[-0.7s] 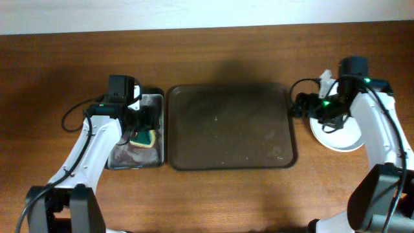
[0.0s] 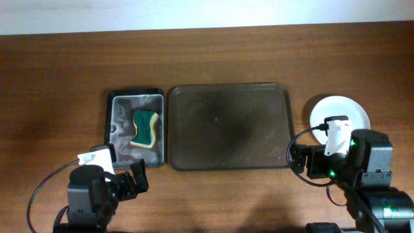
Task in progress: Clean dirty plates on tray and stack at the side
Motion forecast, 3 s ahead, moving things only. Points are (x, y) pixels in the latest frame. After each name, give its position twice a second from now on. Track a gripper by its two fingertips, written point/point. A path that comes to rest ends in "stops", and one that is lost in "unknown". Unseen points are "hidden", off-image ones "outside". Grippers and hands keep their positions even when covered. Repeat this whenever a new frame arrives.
robot's left gripper: (108, 170)/(143, 162) (108, 170)/(143, 162) (109, 170)/(143, 163) (109, 170)/(143, 163) (103, 167)/(138, 159) (103, 149)/(138, 146) (103, 149)/(139, 147)
robot's right gripper: (291, 146)/(326, 144) (293, 138)/(328, 134) (295, 135)/(333, 129) (286, 143)/(320, 138) stops

